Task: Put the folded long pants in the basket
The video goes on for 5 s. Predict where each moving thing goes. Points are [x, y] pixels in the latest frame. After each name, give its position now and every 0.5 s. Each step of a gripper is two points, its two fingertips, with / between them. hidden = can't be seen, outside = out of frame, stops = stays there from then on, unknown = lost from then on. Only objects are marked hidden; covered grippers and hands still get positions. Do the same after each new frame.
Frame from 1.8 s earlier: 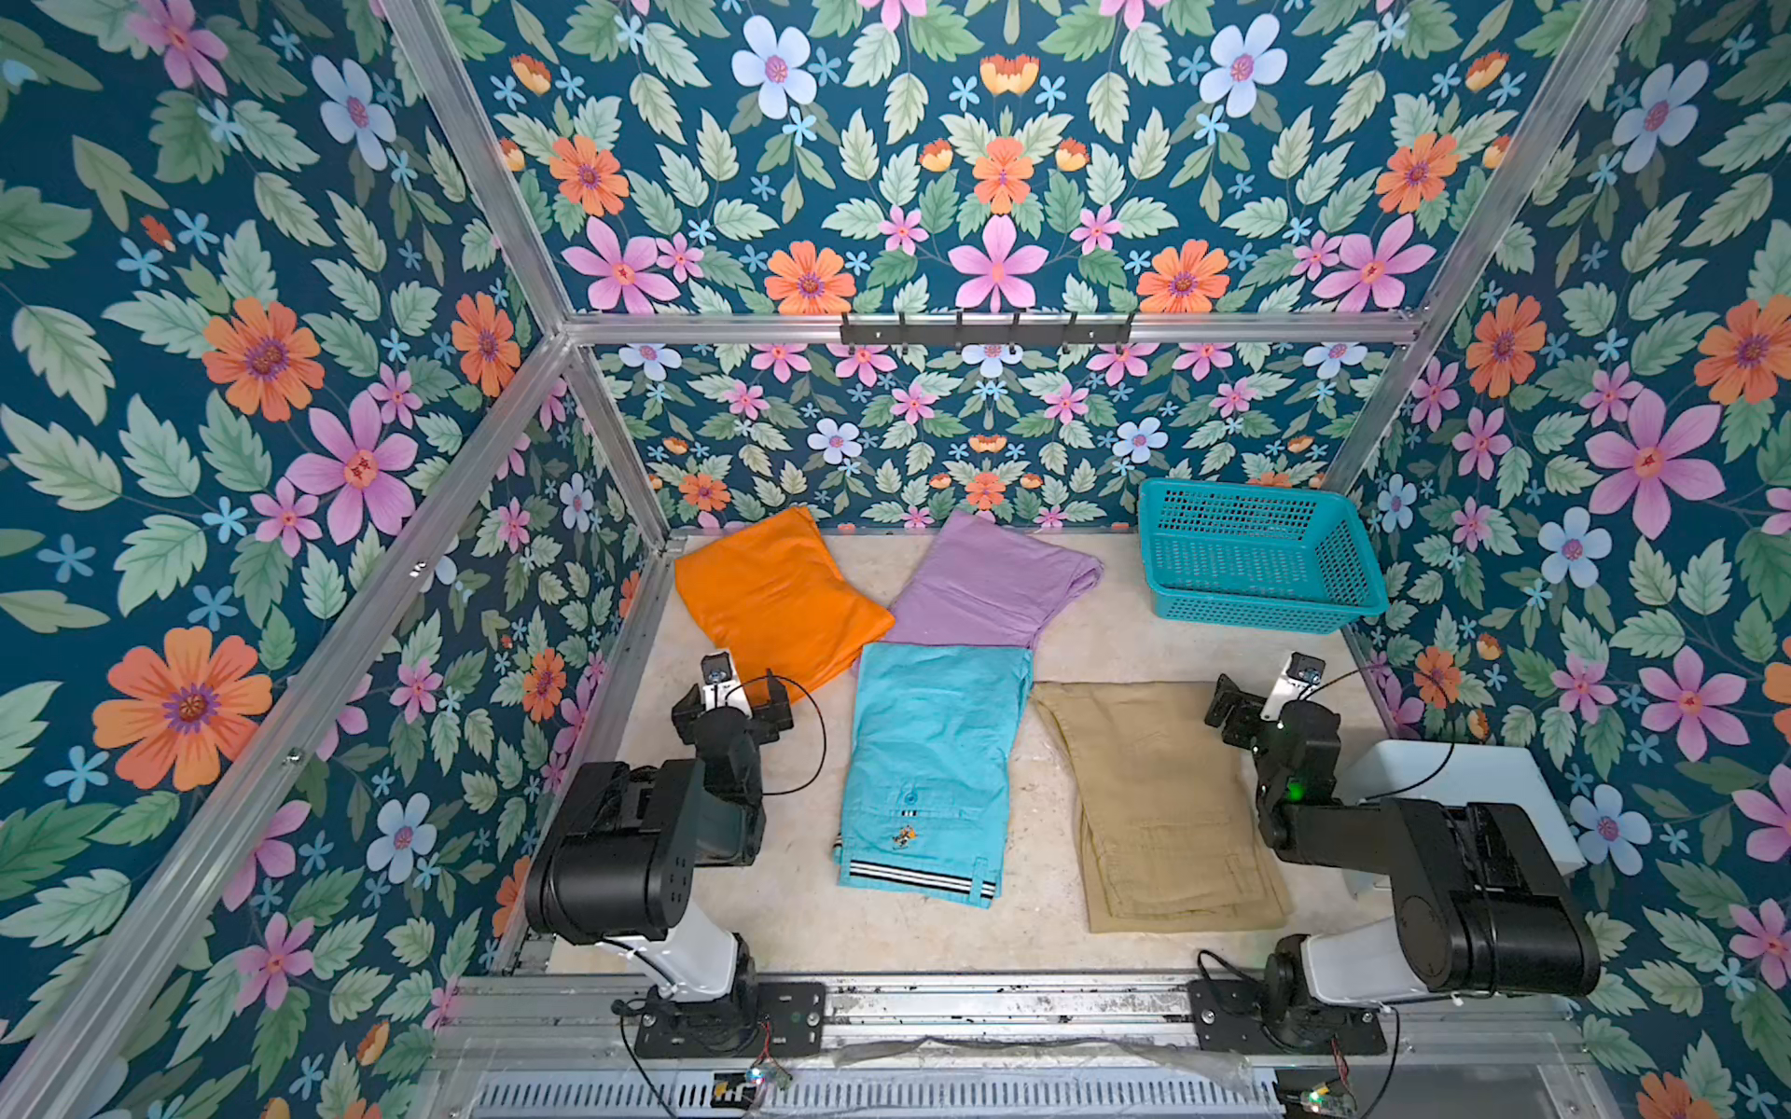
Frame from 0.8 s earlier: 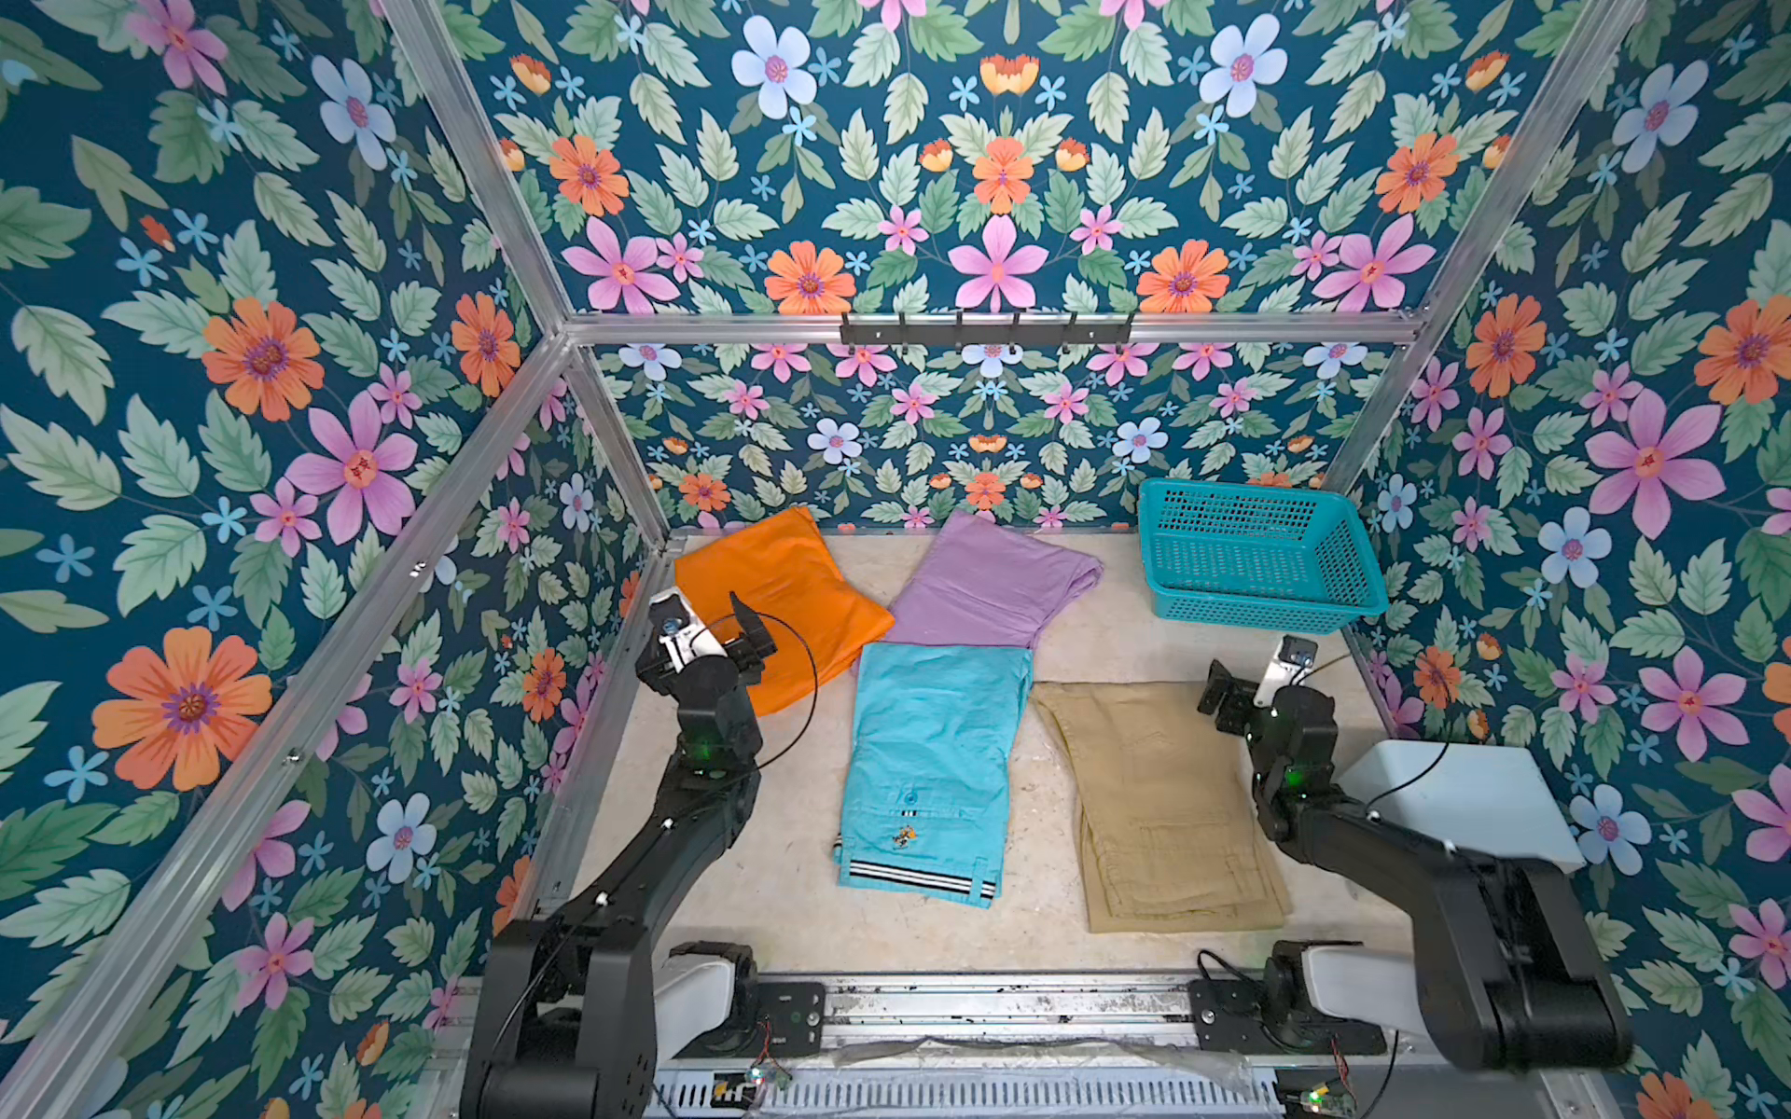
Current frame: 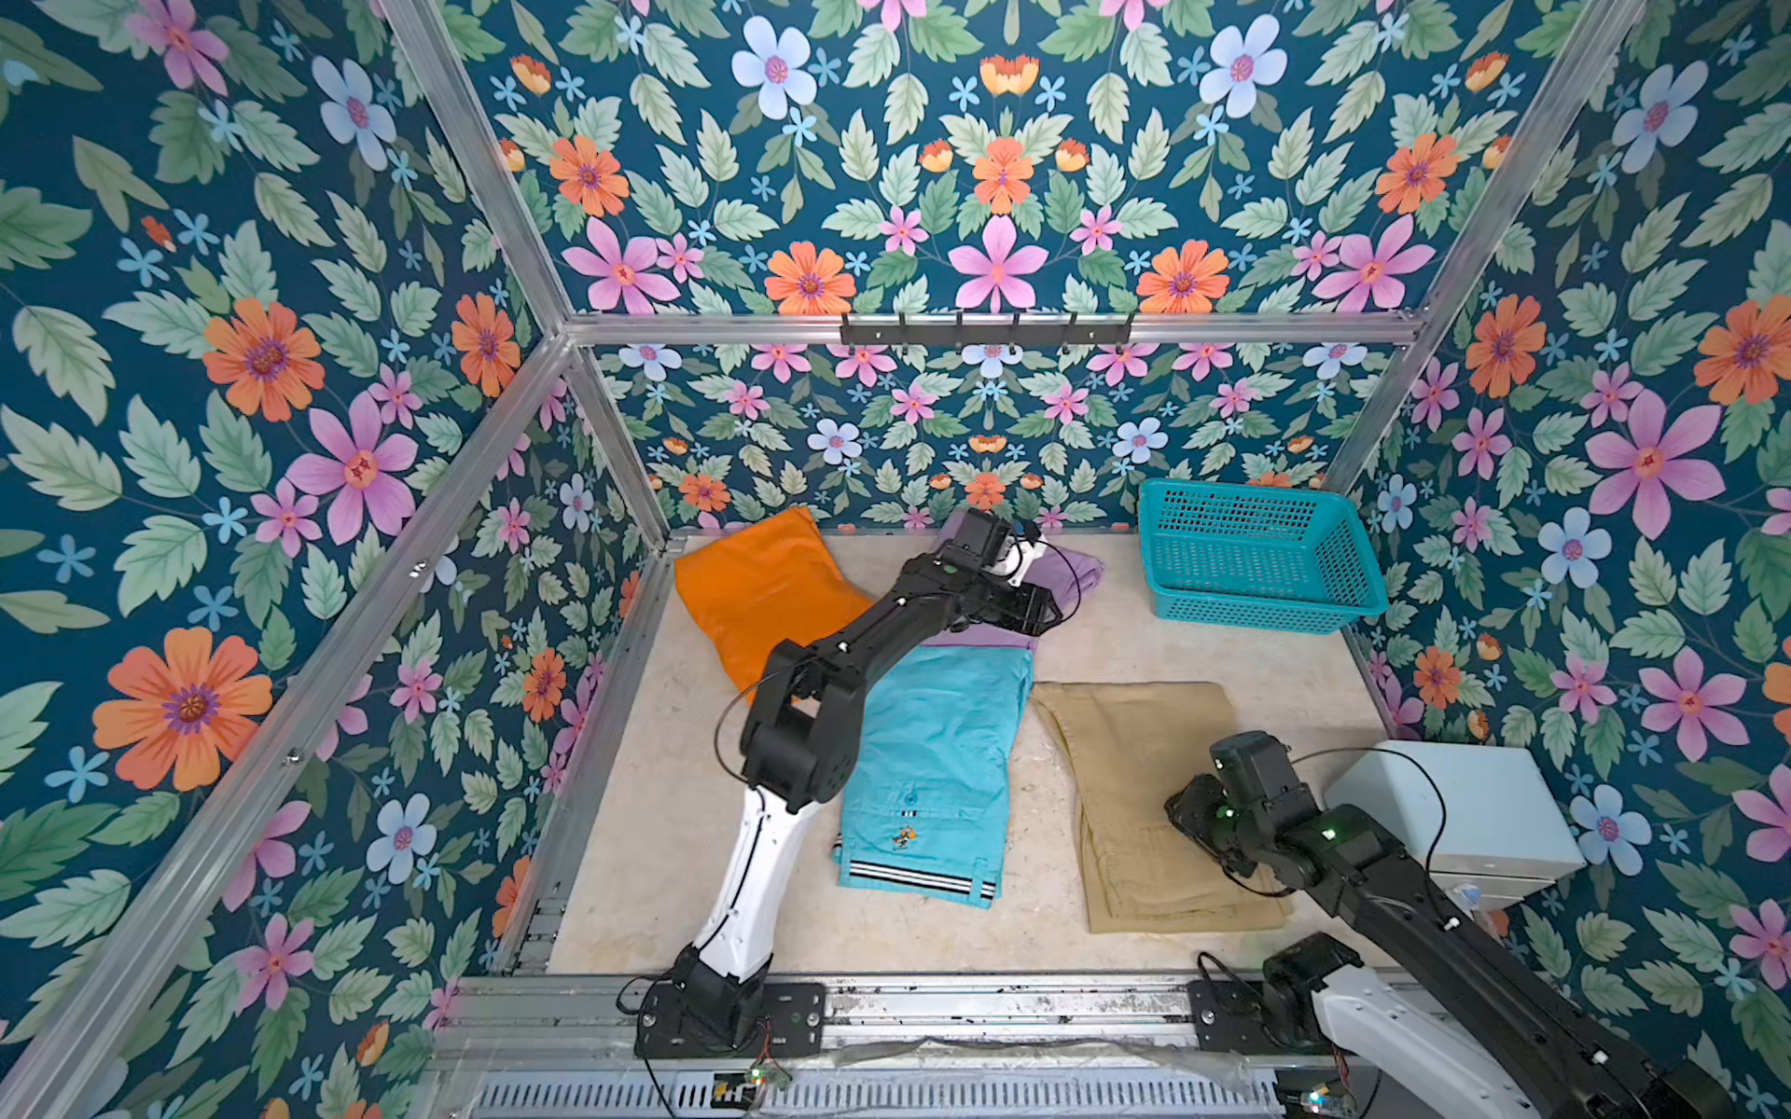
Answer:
khaki folded pants: [1164, 800] [1164, 800] [1156, 789] [1085, 719] [1026, 664] [1024, 663] [1025, 662] [1051, 620] [1095, 563] [1095, 587] [1090, 614]
teal plastic basket: [1257, 554] [1257, 554] [1257, 554] [1257, 554] [1257, 554] [1257, 554] [1257, 554] [1257, 554] [1255, 554] [1237, 576] [1210, 618]
robot's left gripper: [1027, 608]/[1059, 616] [1081, 660]/[1109, 669] [1101, 692]/[1101, 692] [1052, 580]/[1055, 581] [912, 653]/[915, 653] [914, 652]/[917, 652] [915, 651]/[918, 651] [930, 605]/[933, 604] [1008, 507]/[1011, 507] [1022, 534]/[1025, 534] [971, 585]/[973, 585]
robot's right gripper: [1165, 805]/[1190, 826] [1167, 850]/[1191, 870] [1156, 839]/[1179, 860] [1157, 805]/[1189, 837] [1120, 753]/[1153, 789] [1113, 682]/[1144, 715] [1107, 679]/[1114, 686] [1135, 621]/[1138, 623] [1225, 534]/[1228, 537] [1190, 575]/[1193, 578] [1169, 624]/[1172, 627]

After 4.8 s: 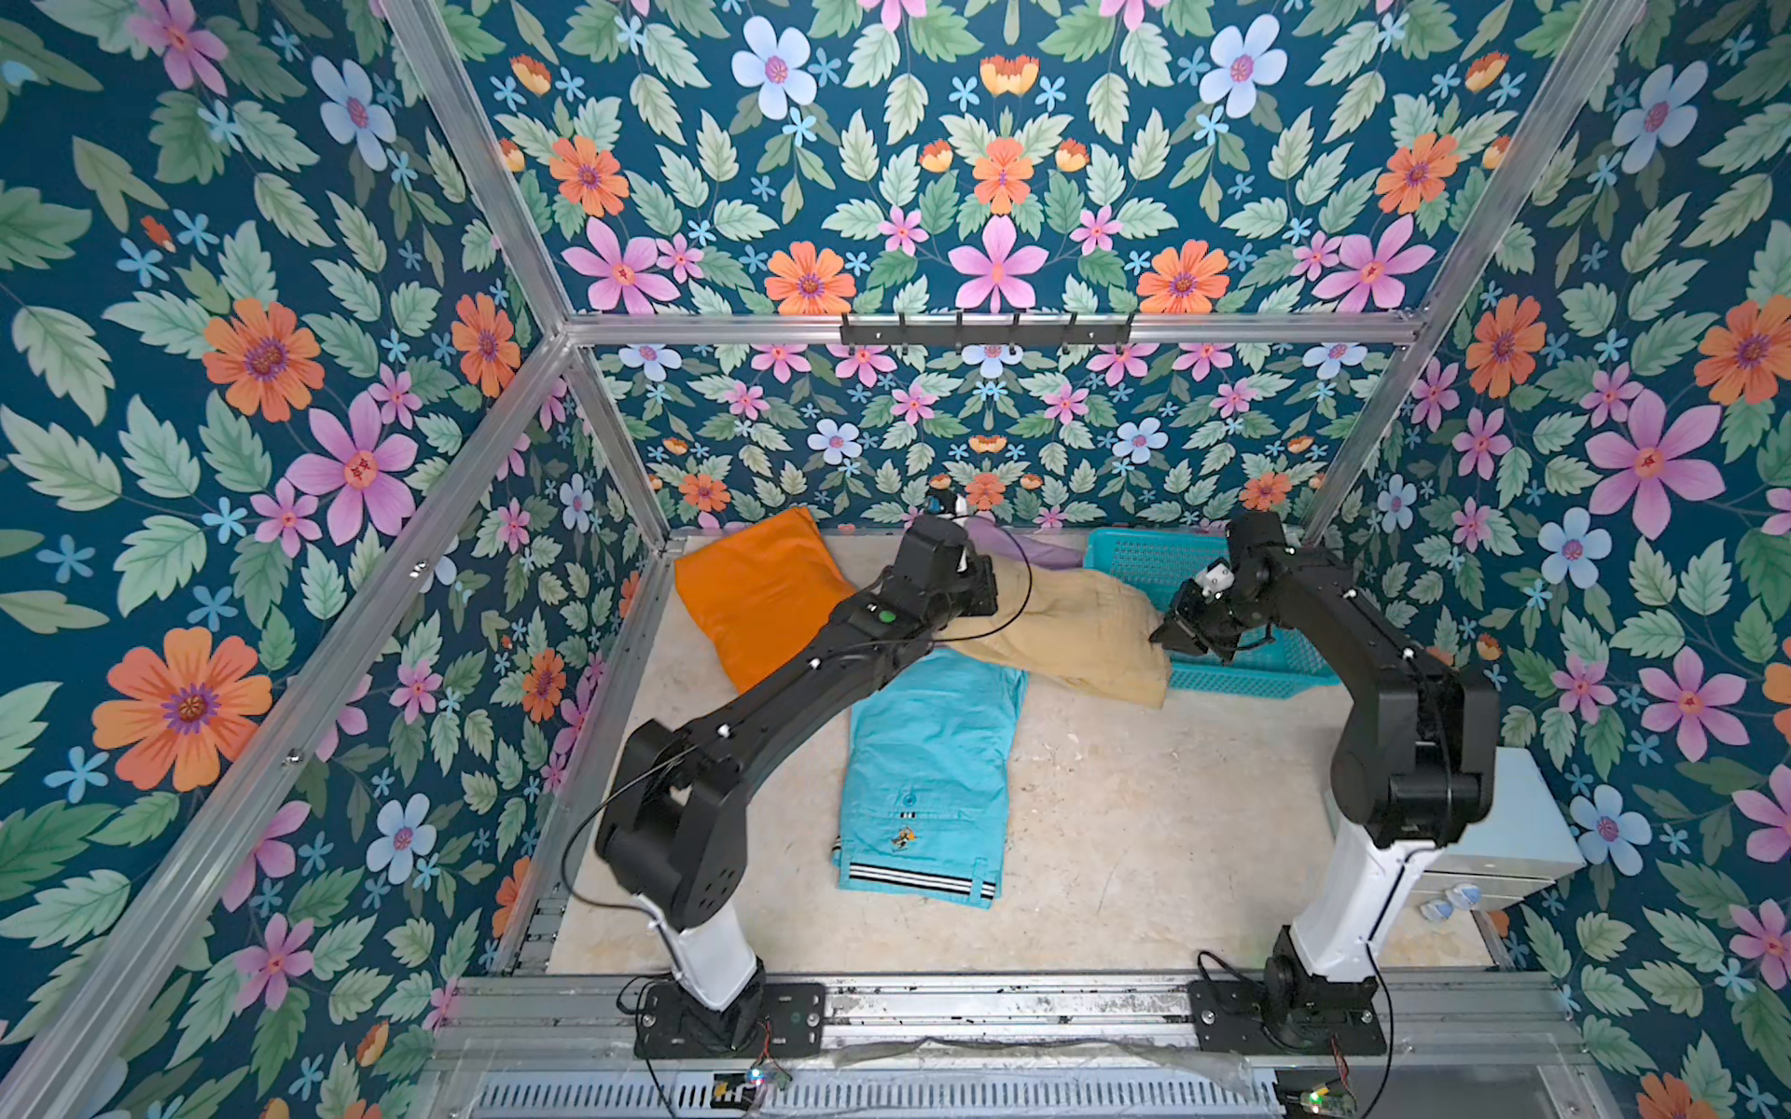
khaki folded pants: [1066, 629] [1125, 590] [1187, 607] [1192, 641] stops
robot's left gripper: [984, 569]/[987, 569] [1013, 527]/[1016, 527] [1102, 557]/[1104, 557] [1119, 601]/[1122, 601] [1093, 583]/[1150, 592] [808, 597]/[864, 584] [737, 658]/[775, 635] [752, 660]/[774, 646] [757, 666]/[777, 653] [758, 667]/[778, 654] [723, 633]/[751, 616]
robot's right gripper: [1155, 637]/[1158, 640] [1225, 569]/[1227, 572] [1288, 602]/[1291, 605] [1286, 629]/[1290, 632] [1262, 581]/[1307, 604] [1100, 586]/[1140, 607] [864, 662]/[898, 686] [823, 659]/[847, 687] [830, 655]/[848, 682] [834, 651]/[839, 660] [828, 636]/[831, 639]

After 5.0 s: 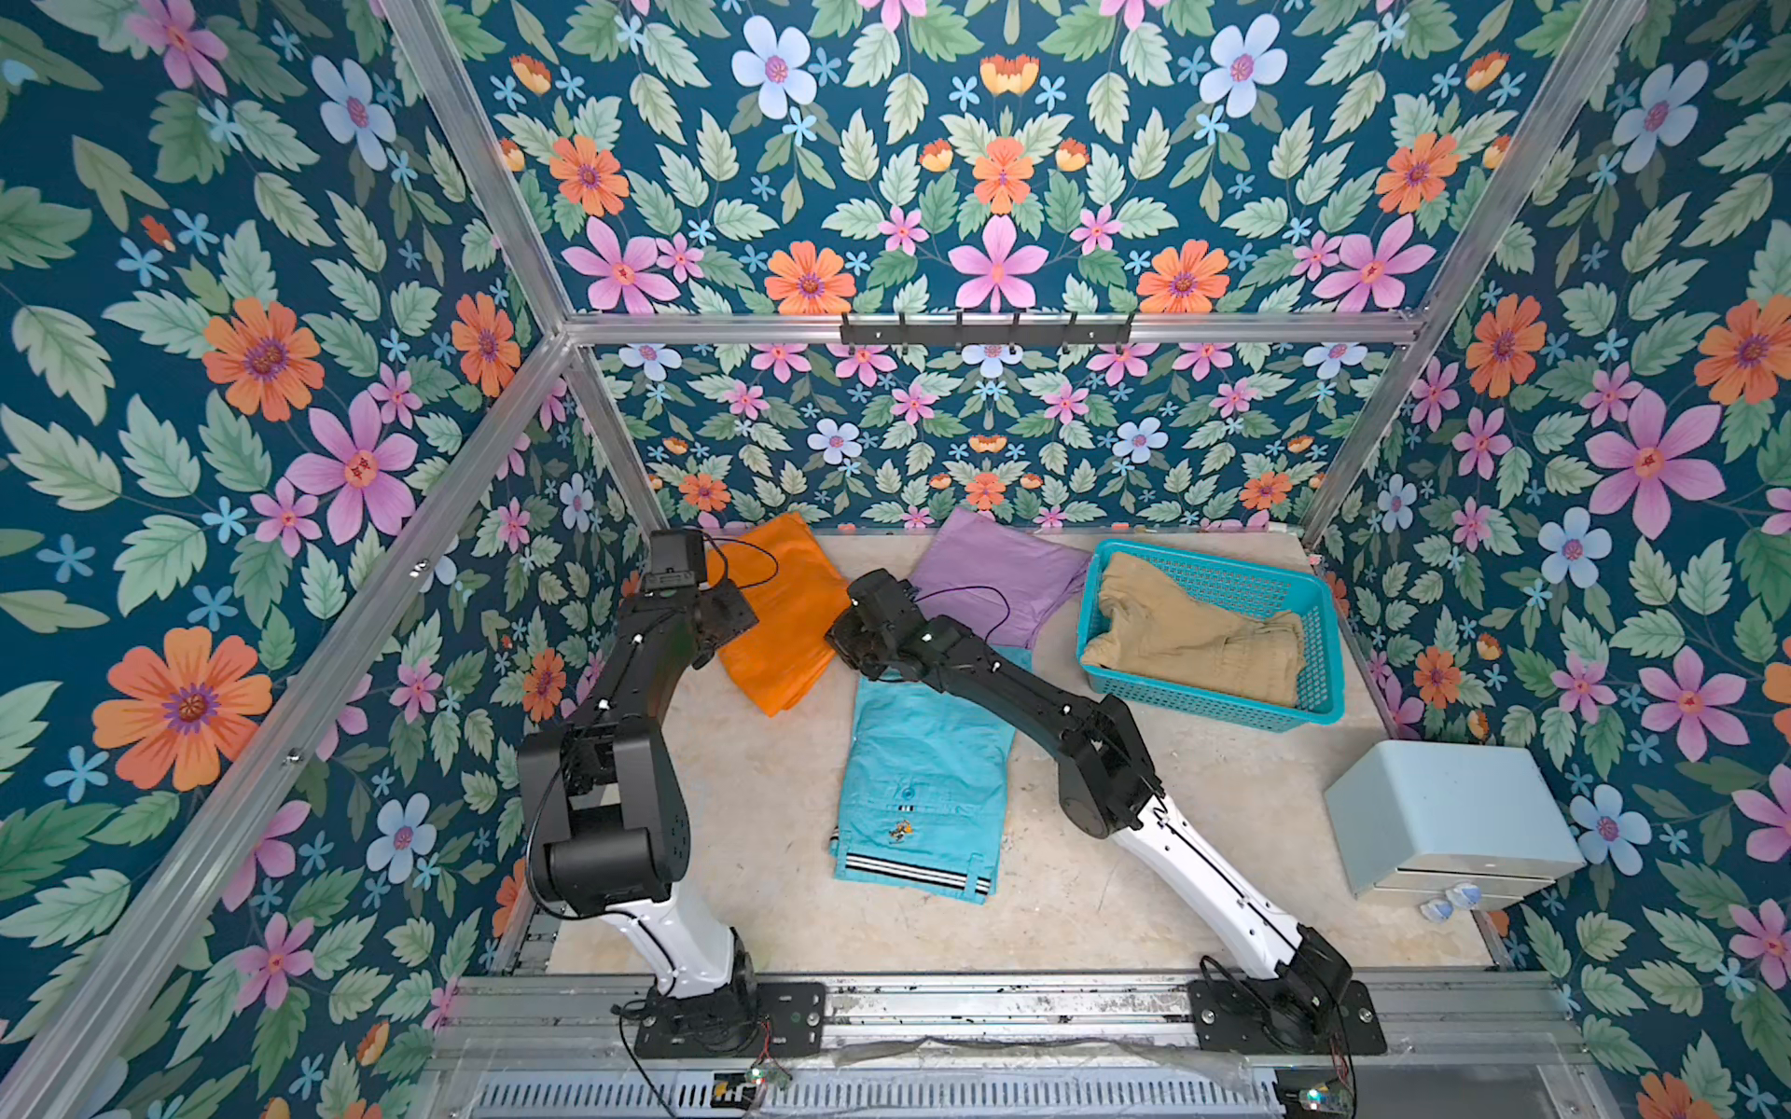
orange folded pants: [770, 607] [750, 674] [878, 704] [896, 711] [901, 670] [1010, 598] [1173, 589] [1213, 614] [1186, 633] [1131, 641] [1133, 649]
teal plastic basket: [1209, 635] [1209, 635] [1209, 635] [1209, 635] [1209, 635] [1209, 635] [1209, 635] [1208, 636] [1191, 647] [1133, 660] [1133, 660]
robot's left gripper: [720, 630]/[747, 612] [706, 621]/[738, 601] [721, 659]/[764, 635] [770, 713]/[800, 694] [782, 681]/[784, 680] [883, 557]/[886, 556] [1086, 551]/[1089, 550] [1106, 573]/[1109, 572] [1080, 598]/[1082, 597] [1016, 608]/[1019, 607] [1024, 614]/[1027, 613]
robot's right gripper: [827, 634]/[831, 638] [808, 671]/[813, 673] [973, 666]/[978, 668] [982, 692]/[987, 693] [973, 678]/[978, 679] [1134, 562]/[1139, 565] [1319, 587]/[1325, 590] [1320, 601]/[1326, 604] [1278, 635]/[1284, 638] [1227, 629]/[1233, 632] [1232, 647]/[1238, 649]

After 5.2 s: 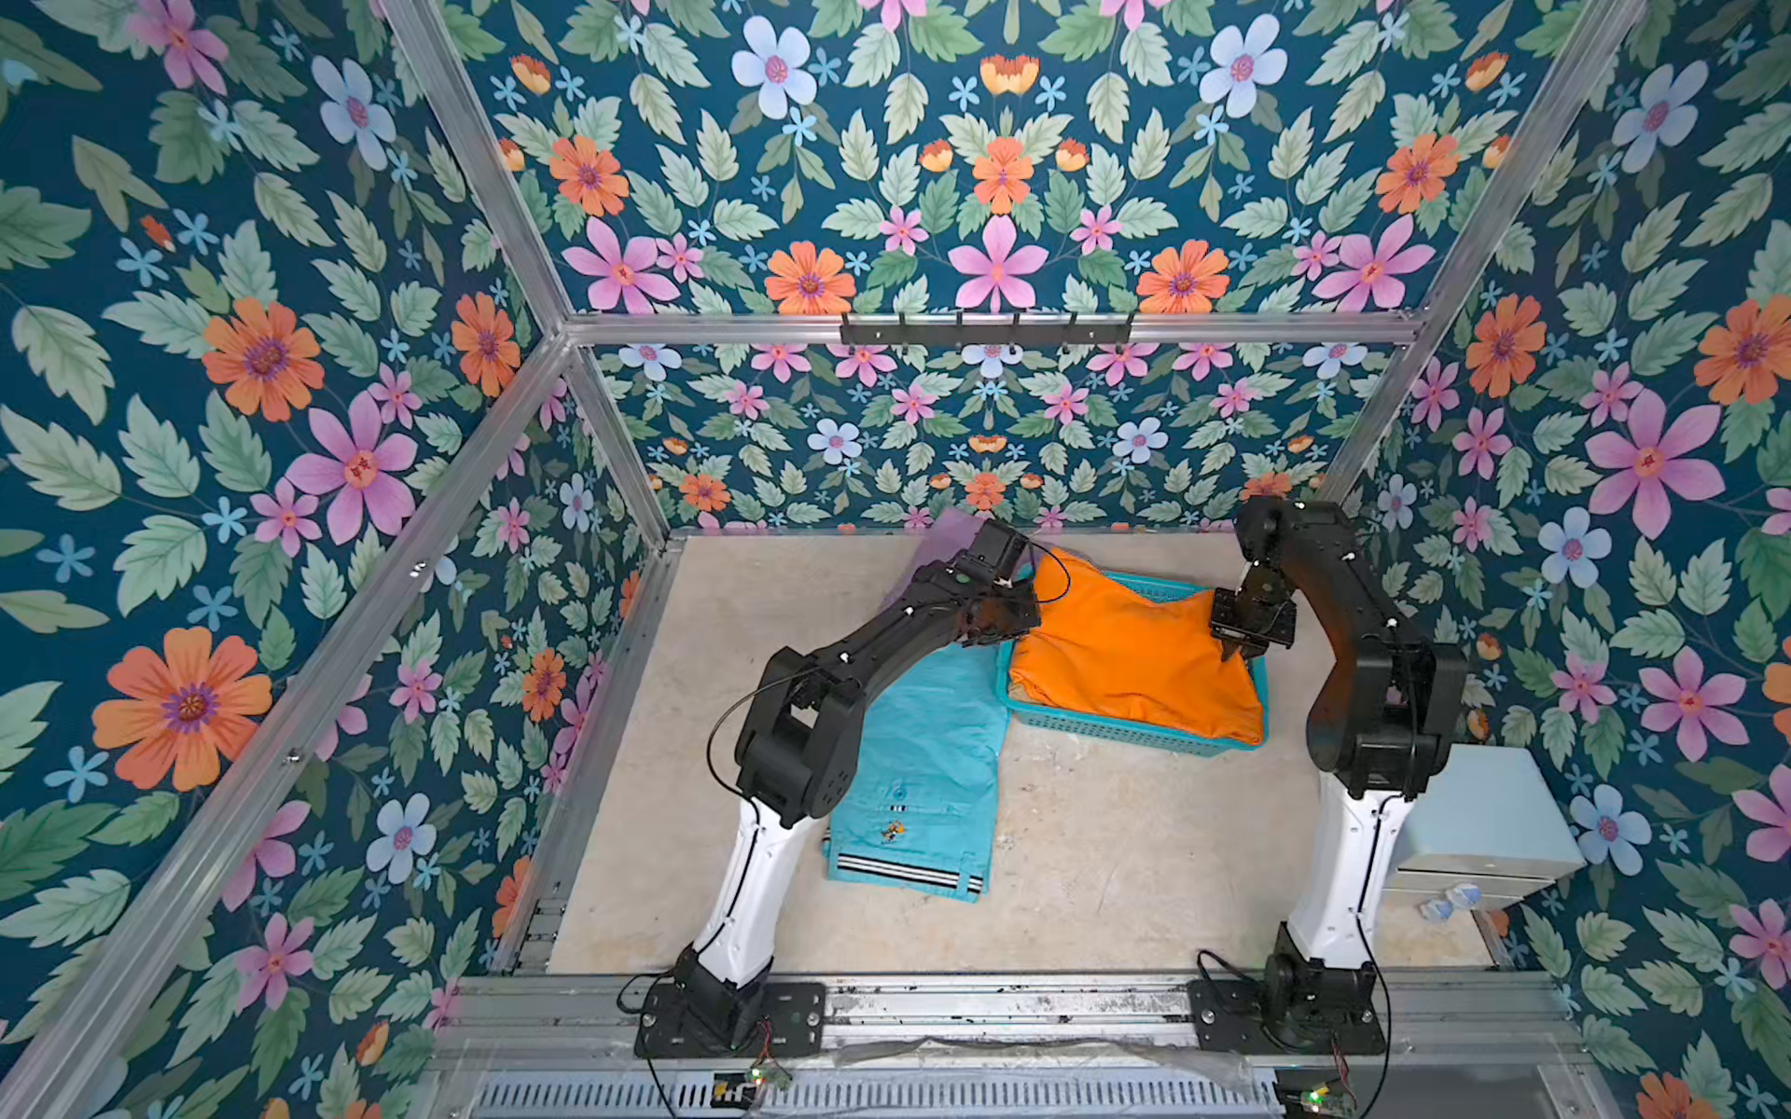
turquoise folded pants: [921, 767] [921, 767] [921, 767] [921, 767] [912, 770] [858, 788] [829, 798] [833, 798] [842, 800] [957, 830] [992, 840]
purple folded pants: [951, 590] [951, 590] [951, 590] [951, 590] [944, 594] [906, 610] [887, 615] stops
robot's left gripper: [1024, 621]/[1026, 620] [1015, 600]/[1040, 594] [866, 649]/[897, 638] [820, 734]/[860, 715] [859, 714]/[861, 714] [729, 791]/[731, 790] [728, 806]/[728, 805] [732, 822]/[733, 820] [712, 799]/[740, 754] [807, 788]/[845, 763] [852, 828]/[886, 815]
robot's right gripper: [1230, 658]/[1236, 660] [1224, 624]/[1264, 637] [1108, 687]/[1147, 697] [938, 808]/[977, 810] [969, 801]/[1003, 806] [950, 806]/[987, 809] [923, 885]/[967, 895] [879, 866]/[911, 894] [930, 853]/[933, 855] [1074, 863]/[1079, 864] [1116, 876]/[1121, 877]

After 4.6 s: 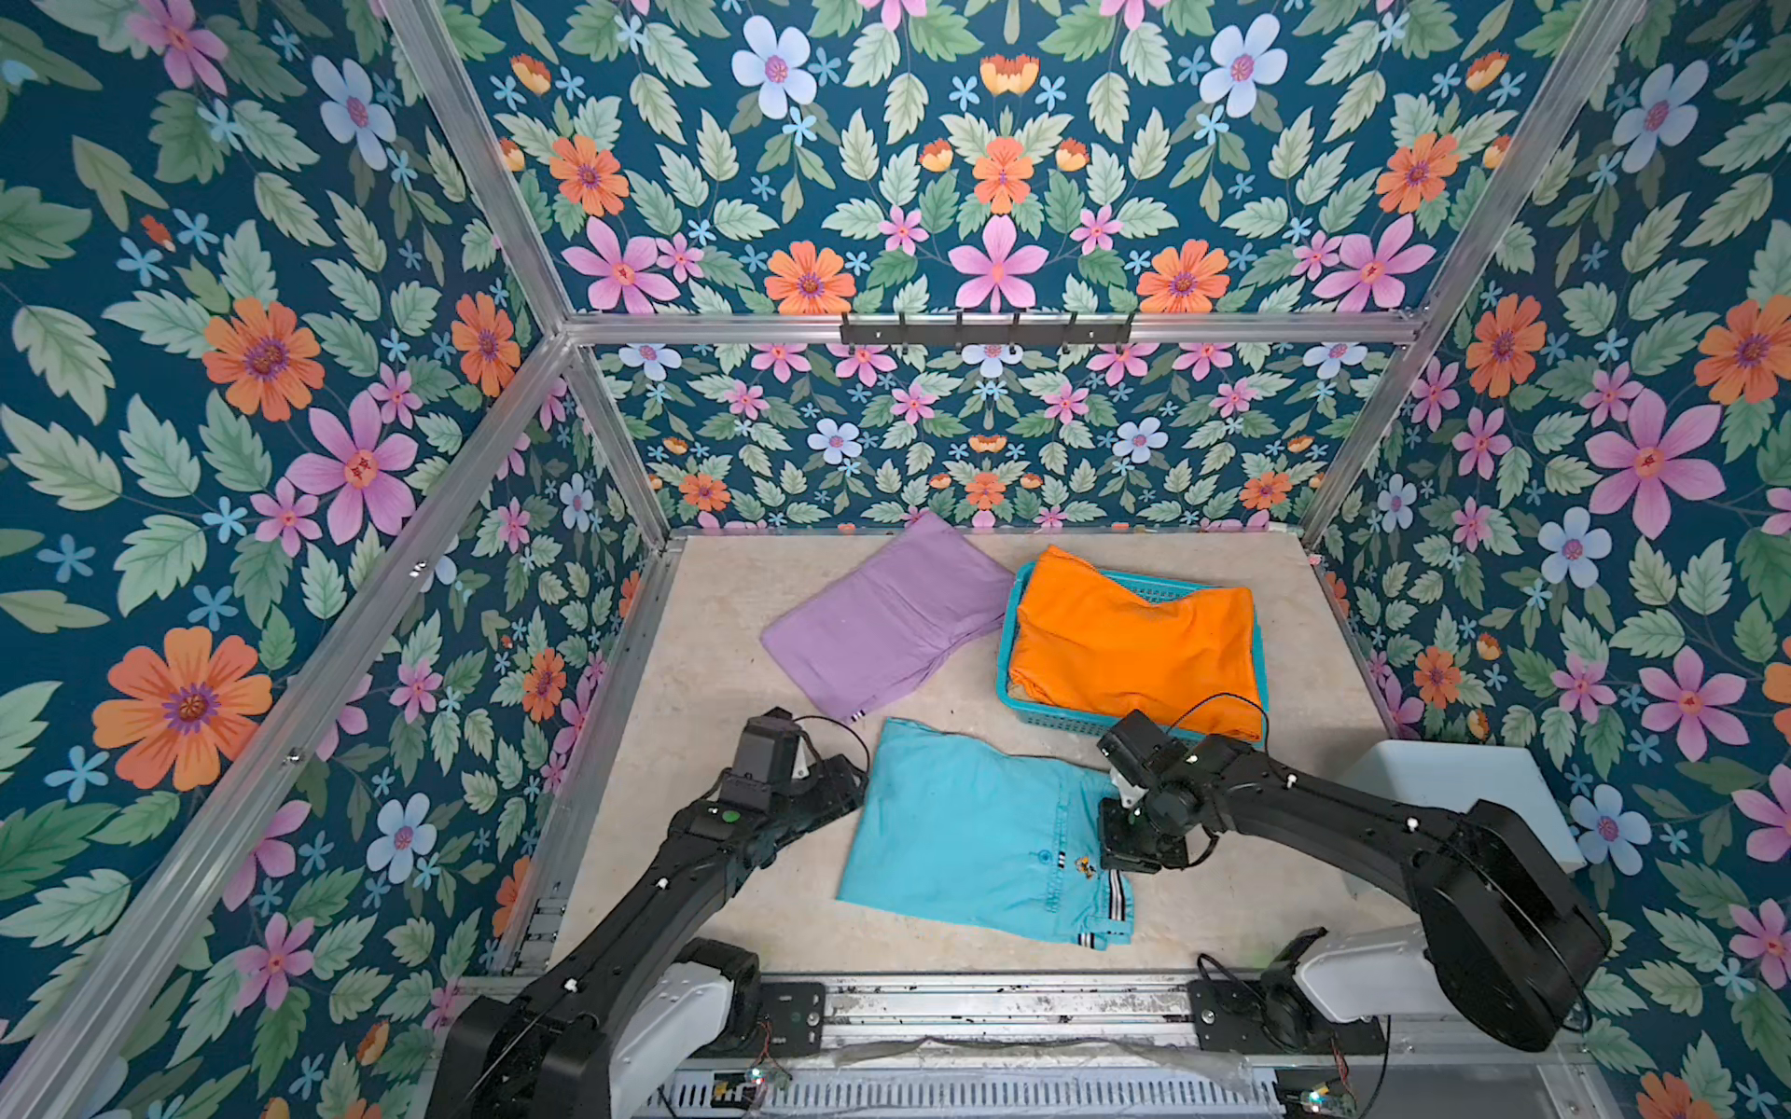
turquoise folded pants: [985, 836] [994, 841] [996, 842] [990, 811] [1058, 701] [1125, 639] stops
robot's left gripper: [824, 800]/[864, 779] [861, 822]/[891, 811] [882, 818]/[888, 816] [876, 773]/[878, 773] [895, 656]/[898, 655] [1013, 600]/[1015, 599] [1023, 611]/[1025, 610] [1020, 612]/[1022, 611] [992, 571]/[1025, 563] [1064, 600]/[1065, 600] [973, 602]/[1002, 598]
robot's right gripper: [1102, 866]/[1107, 867] [1116, 876]/[1121, 877] [1116, 878]/[1121, 879] [1108, 846]/[1113, 848] [1178, 692]/[1183, 694] [1263, 658]/[1268, 660] [1262, 659]/[1267, 662] [1248, 674]/[1253, 676] [1255, 631]/[1297, 654] [1242, 620]/[1255, 629] [1238, 600]/[1259, 618]

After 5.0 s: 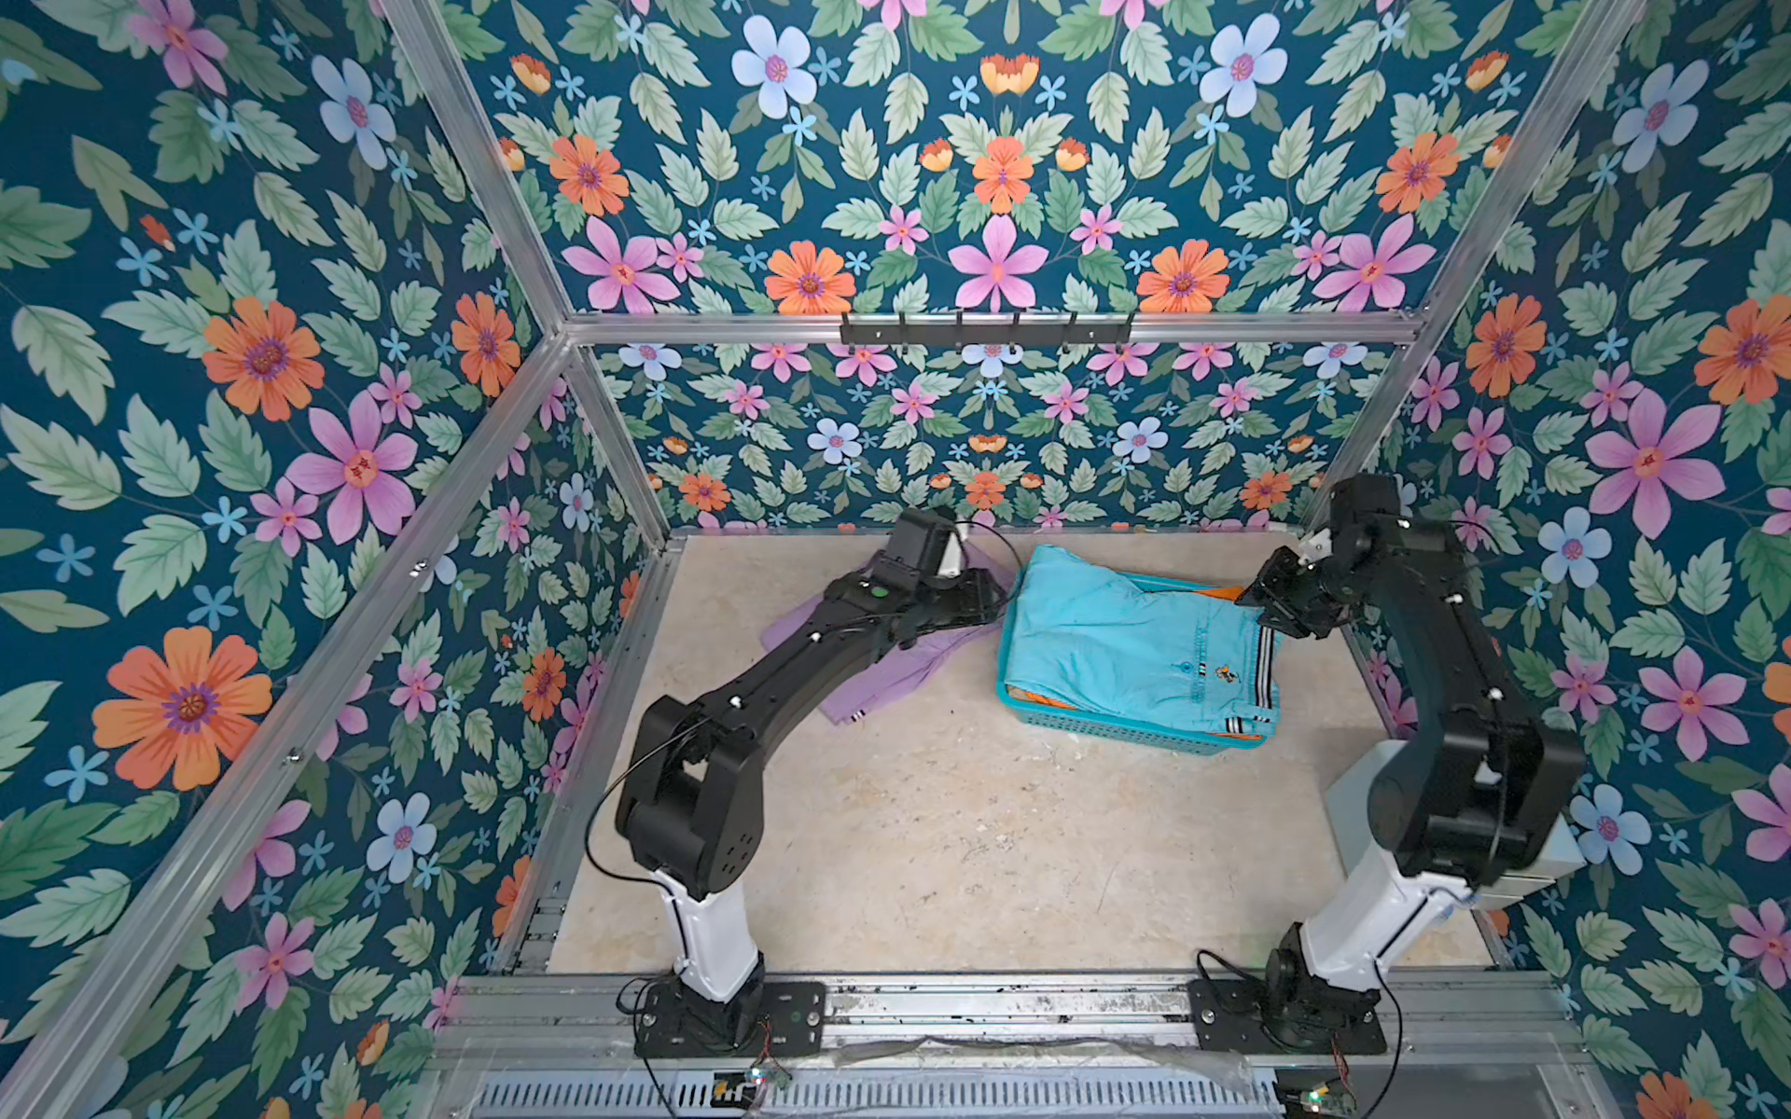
purple folded pants: [887, 615] [879, 633] [866, 666] [834, 753] [832, 753] [821, 750] [831, 763] [845, 778] [832, 775] [852, 799] [895, 812]
robot's left gripper: [973, 602]/[1002, 598] [859, 637]/[874, 629] [812, 742]/[831, 726] [861, 680]/[884, 666] [847, 631]/[854, 628] [829, 647]/[836, 643] [758, 719]/[771, 709] [753, 752]/[768, 742] [750, 758]/[766, 748] [712, 737]/[749, 717] [768, 774]/[805, 757]
robot's right gripper: [1238, 600]/[1259, 618] [1128, 667]/[1149, 682] [1085, 725]/[1105, 736] [1022, 774]/[1044, 780] [953, 817]/[970, 818] [859, 828]/[870, 828] [978, 797]/[1004, 799] [983, 820]/[1028, 832] [919, 789]/[940, 799] [955, 811]/[961, 813] [1004, 832]/[1010, 834]

